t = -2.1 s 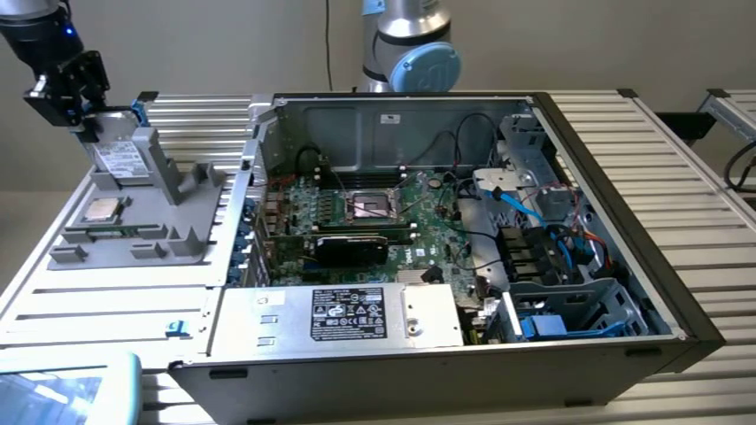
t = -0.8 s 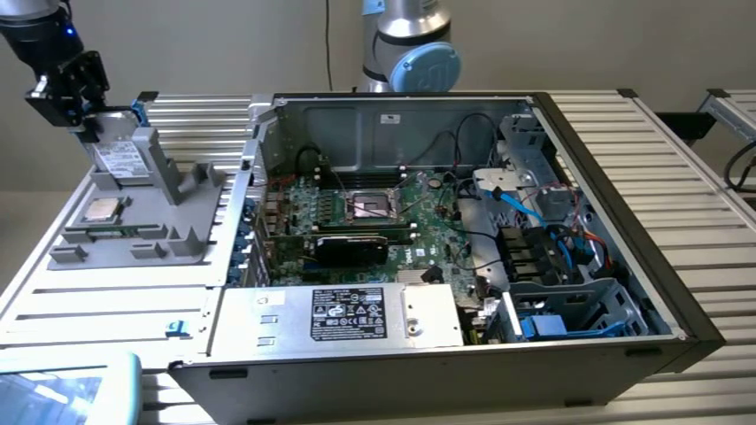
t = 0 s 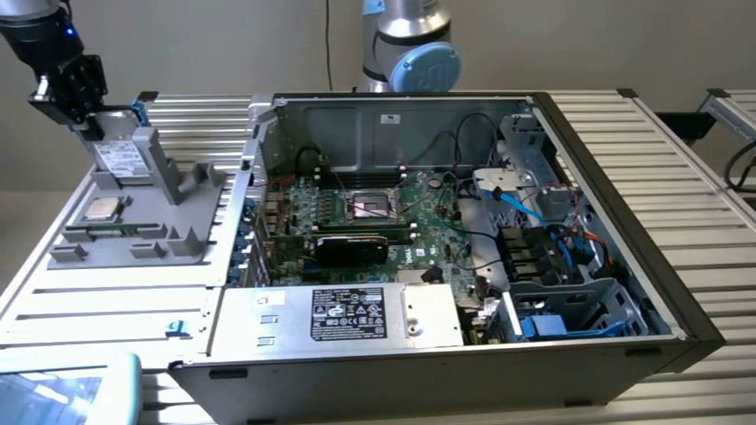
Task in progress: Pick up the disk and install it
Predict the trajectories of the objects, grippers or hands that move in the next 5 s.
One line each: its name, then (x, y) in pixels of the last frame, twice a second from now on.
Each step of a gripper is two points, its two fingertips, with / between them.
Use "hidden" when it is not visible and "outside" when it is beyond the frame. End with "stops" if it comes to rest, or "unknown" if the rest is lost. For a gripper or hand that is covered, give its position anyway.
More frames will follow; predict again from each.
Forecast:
hard disk in blue caddy: (117, 149) (117, 148) (117, 147) (117, 147) (116, 146) (116, 145) (115, 143) (114, 141) (112, 138) (110, 134) (107, 129)
gripper: (107, 129)/(97, 141) (106, 130)/(98, 141) (106, 130)/(98, 141) (105, 128)/(96, 139) (104, 128)/(96, 139) (104, 127)/(96, 138) (103, 126)/(95, 137) (102, 124)/(94, 135) (100, 121)/(91, 131) (97, 115)/(88, 126) (94, 110)/(85, 121)

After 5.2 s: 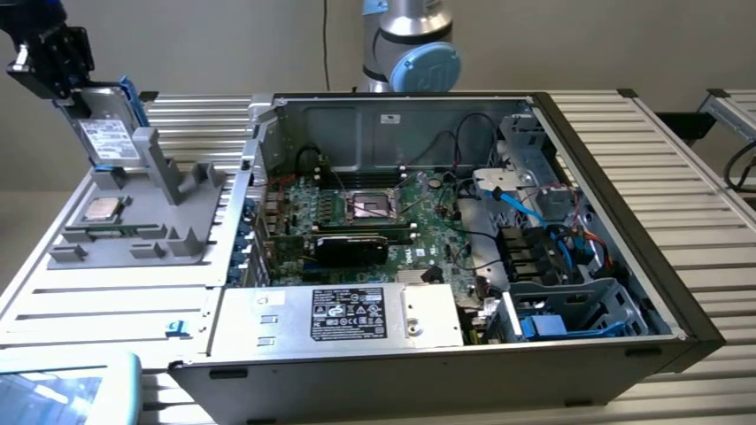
hard disk in blue caddy: (106, 127) (103, 122) (100, 116) (95, 102) (90, 88) (85, 74) (84, 65) (86, 58) (91, 52) (97, 46) (103, 40)
gripper: (93, 108)/(84, 119) (91, 104)/(82, 114) (87, 95)/(77, 106) (80, 82)/(70, 92) (73, 68)/(62, 77) (68, 53)/(56, 63) (67, 42)/(55, 51) (70, 35)/(58, 44) (74, 30)/(62, 39) (79, 23)/(68, 32) (85, 17)/(74, 26)

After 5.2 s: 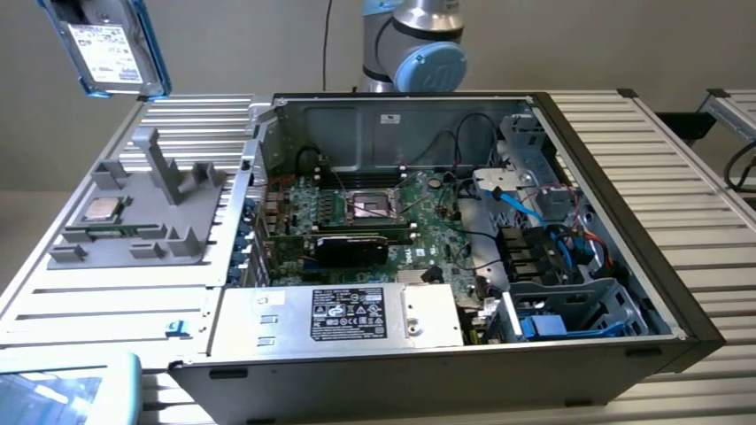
hard disk in blue caddy: (105, 38) (114, 32) (123, 28) (128, 28) (133, 29) (141, 29) (150, 30) (158, 30) (168, 32) (179, 33) (189, 34)
gripper: (87, 14)/(76, 22) (96, 7)/(84, 16) (105, 2)/(94, 11) (109, 2)/(98, 10) (114, 2)/(102, 11) (121, 2)/(110, 11) (129, 2)/(118, 11) (137, 2)/(126, 12) (147, 2)/(136, 12) (157, 3)/(147, 13) (167, 3)/(157, 14)

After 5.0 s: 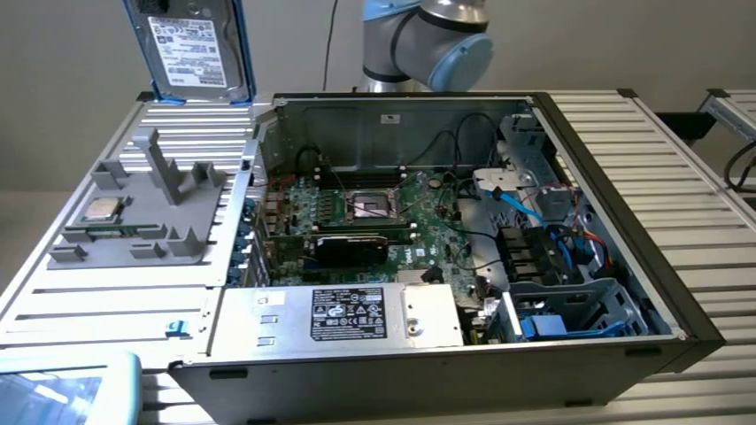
hard disk in blue caddy: (189, 34) (200, 36) (212, 38) (223, 40) (238, 41) (254, 42) (269, 43) (284, 45) (296, 48) (308, 50) (320, 53)
gripper: (167, 3)/(157, 14) (178, 3)/(169, 15) (189, 4)/(180, 16) (201, 6)/(192, 19) (217, 9)/(209, 22) (233, 10)/(226, 23) (246, 10)/(239, 23) (259, 10)/(254, 23) (274, 11)/(269, 24) (285, 15)/(281, 28) (296, 19)/(293, 34)

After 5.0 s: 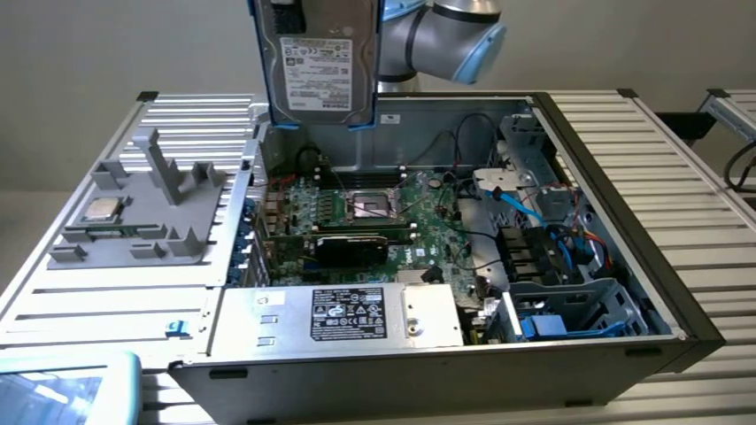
hard disk in blue caddy: (320, 53) (333, 58) (346, 64) (361, 70) (377, 76) (393, 81) (409, 85) (425, 90) (442, 94) (462, 102) (482, 111)
gripper: (296, 19)/(293, 34) (308, 24)/(305, 39) (321, 29)/(319, 45) (336, 34)/(334, 50) (351, 40)/(351, 56) (365, 43)/(366, 60) (381, 46)/(382, 63) (399, 51)/(401, 68) (414, 56)/(418, 75) (430, 63)/(435, 82) (448, 70)/(454, 90)

